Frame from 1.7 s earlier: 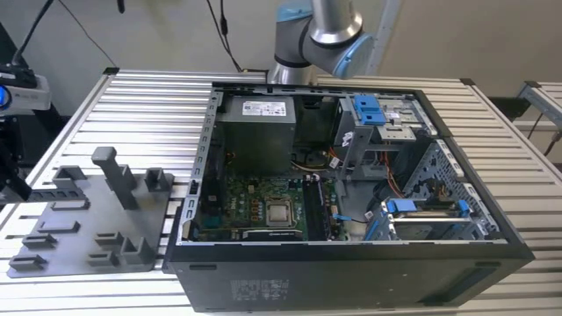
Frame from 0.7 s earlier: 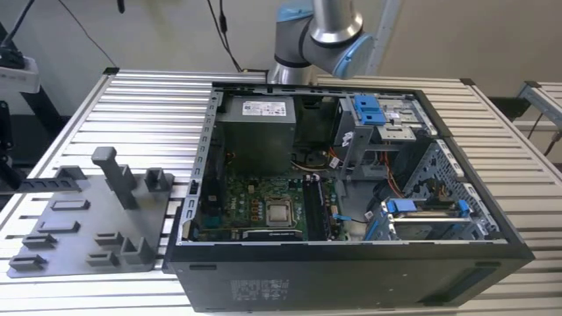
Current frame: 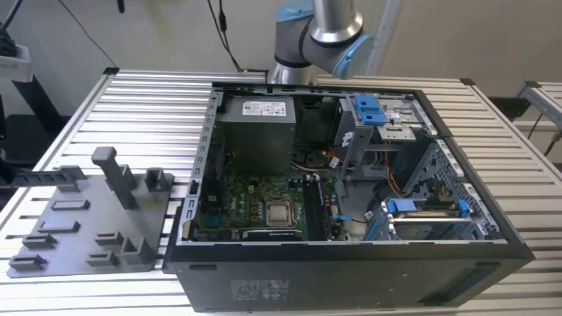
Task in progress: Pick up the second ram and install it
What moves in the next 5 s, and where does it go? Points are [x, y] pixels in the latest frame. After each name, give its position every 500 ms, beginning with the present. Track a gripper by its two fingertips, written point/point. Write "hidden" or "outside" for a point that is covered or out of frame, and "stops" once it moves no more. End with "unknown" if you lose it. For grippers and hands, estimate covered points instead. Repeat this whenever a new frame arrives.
RAM stick: [12, 180] [8, 176] [5, 171] [3, 164] [1, 158] [0, 152] [0, 148] [0, 144] stops
gripper: [3, 178]/[1, 180] outside outside outside outside outside outside outside outside outside outside

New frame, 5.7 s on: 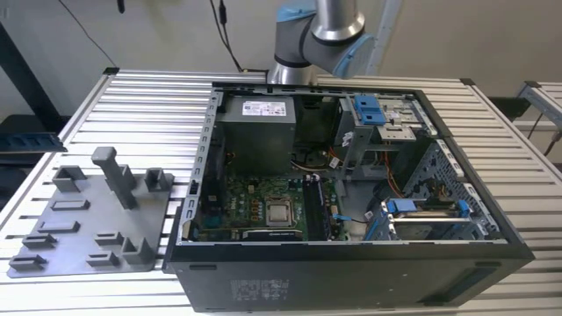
RAM stick: [0, 143] [4, 143] [8, 143] [13, 143] [26, 143] [37, 143] [47, 144] [58, 144] [68, 144] [77, 145] [88, 145]
gripper: outside outside outside [1, 142]/outside [16, 142]/[14, 144] [29, 142]/[27, 144] [39, 142]/[37, 145] [49, 142]/[47, 145] [59, 143]/[57, 145] [68, 143]/[67, 146] [81, 143]/[79, 146]

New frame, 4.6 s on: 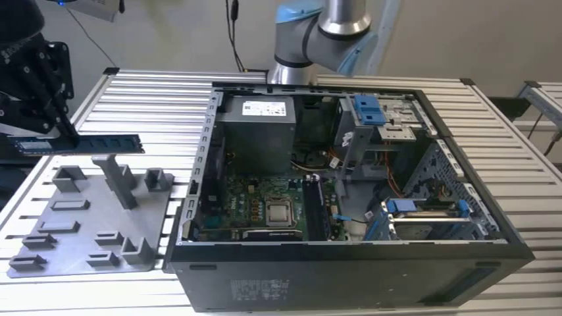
RAM stick: [79, 145] [90, 145] [102, 145] [113, 146] [125, 146] [137, 146] [148, 146] [160, 146] [172, 146] [186, 146] [200, 146]
gripper: [71, 143]/[69, 146] [83, 143]/[81, 146] [93, 143]/[92, 146] [106, 144]/[105, 146] [119, 144]/[118, 146] [131, 144]/[130, 146] [143, 144]/[143, 146] [156, 144]/[155, 146] [169, 144]/[168, 147] [182, 144]/[181, 147] [195, 144]/[195, 147]

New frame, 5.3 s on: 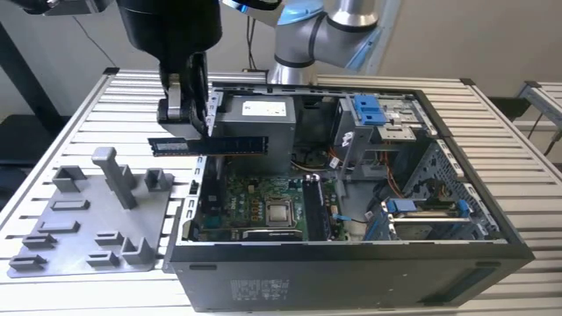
RAM stick: [208, 146] [223, 146] [238, 147] [253, 147] [270, 147] [288, 146] [306, 146] [324, 146] [341, 146] [351, 147] [357, 147]
gripper: [204, 144]/[204, 147] [220, 144]/[220, 147] [235, 144]/[235, 147] [250, 144]/[250, 147] [267, 144]/[268, 147] [285, 144]/[286, 147] [302, 144]/[303, 147] [319, 145]/[319, 147] [335, 145]/[336, 147] [346, 145]/[347, 147] [347, 145]/[348, 148]

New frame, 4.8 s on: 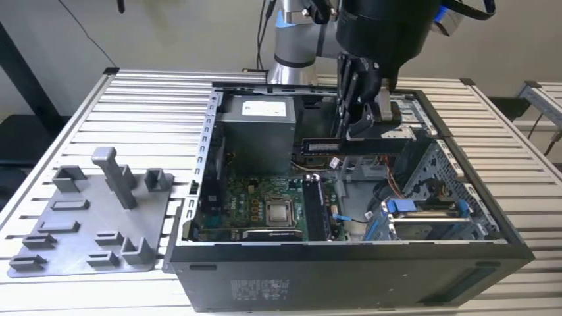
RAM stick: [357, 147] [357, 147] [356, 145] [353, 140] [351, 135] [348, 126] [346, 119] [344, 113] [342, 109] stops
gripper: [347, 145]/[348, 148] [347, 145]/[348, 148] [347, 145]/[348, 147] [345, 138]/[346, 140] [342, 130]/[343, 132] [340, 122]/[340, 124] [337, 115]/[338, 117] [335, 109]/[336, 111] stops

